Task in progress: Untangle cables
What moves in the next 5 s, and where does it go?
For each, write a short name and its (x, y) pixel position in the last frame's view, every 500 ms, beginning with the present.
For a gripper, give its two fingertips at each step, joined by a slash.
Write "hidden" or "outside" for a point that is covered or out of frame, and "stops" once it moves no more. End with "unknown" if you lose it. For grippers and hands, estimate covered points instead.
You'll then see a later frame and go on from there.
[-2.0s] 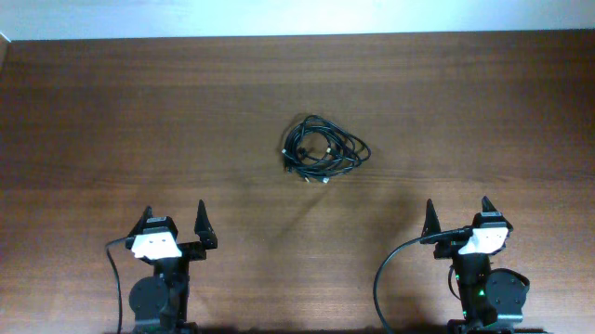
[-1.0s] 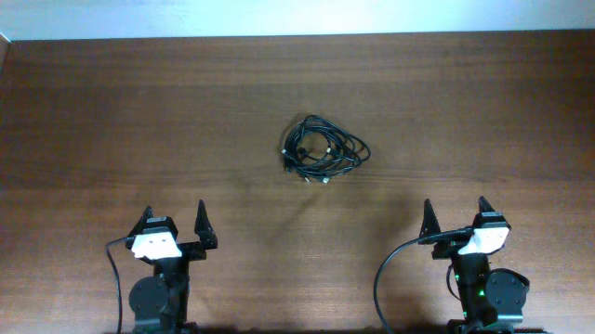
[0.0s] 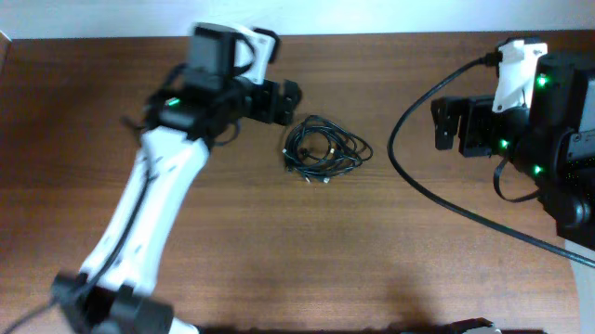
thin black cable with small plugs: (321, 150) (321, 150) (322, 151) (301, 143) (262, 125) (253, 117) (282, 110) (394, 109) (257, 130) (175, 186) (175, 186)
black cable with silver plugs: (321, 148) (321, 148) (322, 150) (301, 141) (262, 122) (252, 113) (305, 121) (551, 178) (561, 184) hidden hidden
thick black cable: (326, 148) (326, 148) (328, 149) (304, 138) (261, 115) (248, 105) (297, 110) (542, 161) (554, 165) hidden hidden
robot's left gripper: (250, 81)/(296, 93) (305, 142)/(318, 175) (306, 163)/(316, 185) (318, 99)/(318, 99) (240, 58)/(240, 58) (220, 76)/(220, 76) (161, 73)/(161, 73) (41, 83)/(41, 83) (3, 139)/(3, 139) (36, 125)/(36, 125) (50, 119)/(50, 119)
robot's right gripper: (435, 106)/(499, 101) (436, 121)/(497, 112) (436, 127)/(496, 118) (437, 122)/(494, 114) (300, 172)/(311, 115) (254, 123)/(270, 62) (379, 29)/(379, 28) (344, 58)/(344, 58) (209, 54)/(209, 54) (515, 26)/(571, 50) (558, 188)/(544, 220)

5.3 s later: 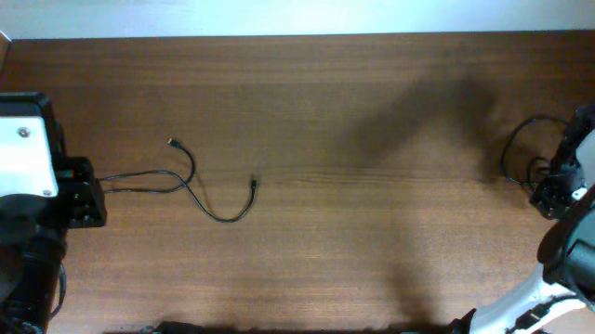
black cable with silver plugs: (558, 178) (382, 117) (276, 107) (253, 116) stops
thick black cable: (549, 158) hidden (402, 218) (459, 189) (493, 167) (491, 165) (491, 165) (498, 163) (502, 161) hidden hidden
robot's left gripper: (59, 127)/(60, 127) (64, 136)/(64, 136) (89, 121)/(89, 121) (132, 116)/(132, 116) (112, 155)/(112, 155) (115, 165)/(115, 165) (114, 163)/(114, 163) (116, 167)/(116, 167) (119, 179)/(119, 179) (120, 180)/(120, 180) (125, 189)/(125, 189)
robot's right gripper: (565, 193)/(546, 218) (481, 118)/(482, 118) (379, 4)/(379, 4) outside (554, 77)/(555, 77) (584, 24)/outside outside (497, 170)/(525, 208) (489, 185)/(468, 217) (485, 188)/(483, 191) (544, 81)/(544, 82)

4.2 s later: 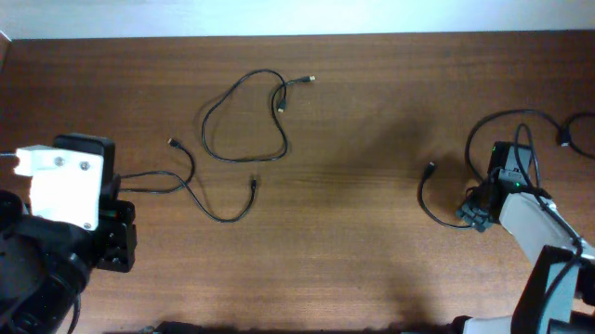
black cable with silver plugs: (253, 116) (253, 116) (253, 116) (253, 116) (253, 116) (253, 116) (253, 116) (253, 116) (336, 88) (544, 19) (558, 176)
thick black cable: (502, 161) hidden hidden hidden (553, 102) (551, 100) (551, 97) (556, 97) stops
robot's left gripper: (119, 179)/(119, 179) (123, 180)/(123, 180) (125, 189)/(125, 189) (124, 185)/(124, 185) (125, 189)/(125, 189) (125, 182)/(125, 182) (121, 169)/(121, 169) (102, 164)/(102, 164) (107, 173)/(107, 173) (109, 178)/(109, 178) (111, 179)/(111, 179)
robot's right gripper: (495, 184)/(472, 212) (489, 160)/(489, 160) (531, 78)/(531, 78) (543, 108)/(572, 115) (581, 127)/(581, 127) (537, 72)/(538, 72) (423, 21)/(423, 21) (265, 178)/(270, 139) (269, 148)/(269, 148) outside outside

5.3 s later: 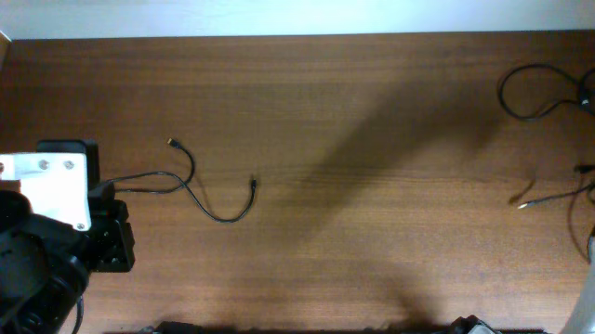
thin black cable with small plugs: (175, 186) (175, 186) (175, 186) (175, 186) (175, 186) (176, 187) (178, 187) (178, 189) (237, 146) (249, 137) (249, 139)
black cable with silver plugs: (572, 193) (561, 125) (559, 131) (557, 137) stops
robot's left gripper: (113, 188)/(113, 188) (117, 188)/(117, 188) (118, 187)/(118, 187) (118, 187)/(118, 187) (105, 175)/(105, 175) (105, 171)/(105, 171) (107, 176)/(107, 176) (109, 177)/(109, 177) (109, 176)/(109, 176) (99, 163)/(99, 163) (99, 170)/(99, 170)
robot's right gripper: outside outside outside outside (217, 201)/(227, 150) (204, 258)/(208, 223) (237, 156)/(237, 156) (253, 228)/(251, 212) (317, 66)/(317, 66) (227, 128)/(251, 88) (215, 183)/(224, 146)

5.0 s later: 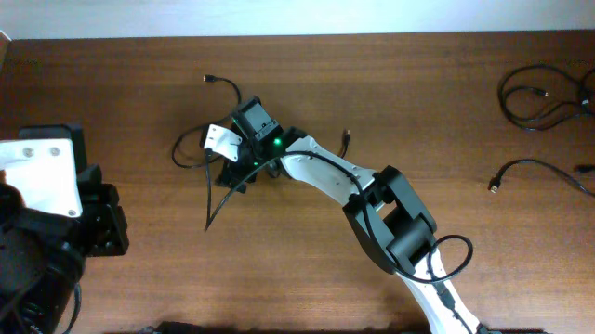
thin black cable with small plugs: (249, 139) (252, 143) (255, 147) hidden hidden hidden hidden hidden (588, 186) (586, 190) (586, 193)
robot's left gripper: (99, 170)/(99, 170) (101, 177)/(101, 177) (102, 181)/(102, 181) (105, 186)/(105, 186) (105, 186)/(105, 186) (106, 172)/(106, 172) (107, 176)/(107, 176) (108, 179)/(108, 179) (108, 181)/(108, 181) (108, 181)/(108, 181) (115, 185)/(115, 185)
robot's right gripper: (215, 183)/(224, 146) (230, 155)/(230, 155) (266, 186)/(277, 150) (260, 202)/(286, 175) (259, 125)/(259, 125) outside outside outside outside (388, 115)/(426, 57) (479, 248)/(554, 225)

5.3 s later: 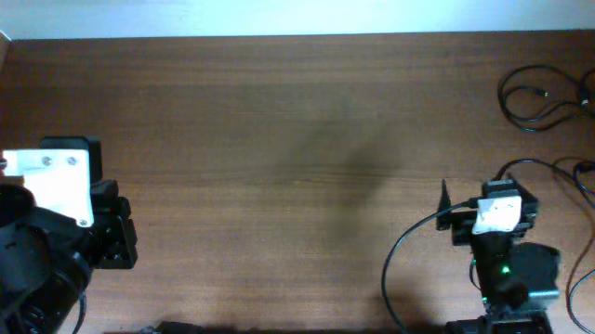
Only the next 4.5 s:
robot's left gripper: (117, 186)/(117, 186) (117, 184)/(117, 184) (119, 185)/(119, 185) (79, 185)/(158, 186) (81, 182)/(163, 183) (12, 59)/(137, 89) (151, 189)/(217, 206) (172, 201)/(222, 209) (154, 206)/(204, 203) (150, 208)/(200, 202)
robot's right gripper: (445, 184)/(504, 177) (432, 198)/(488, 191) (413, 216)/(460, 203) (424, 207)/(476, 197) stops

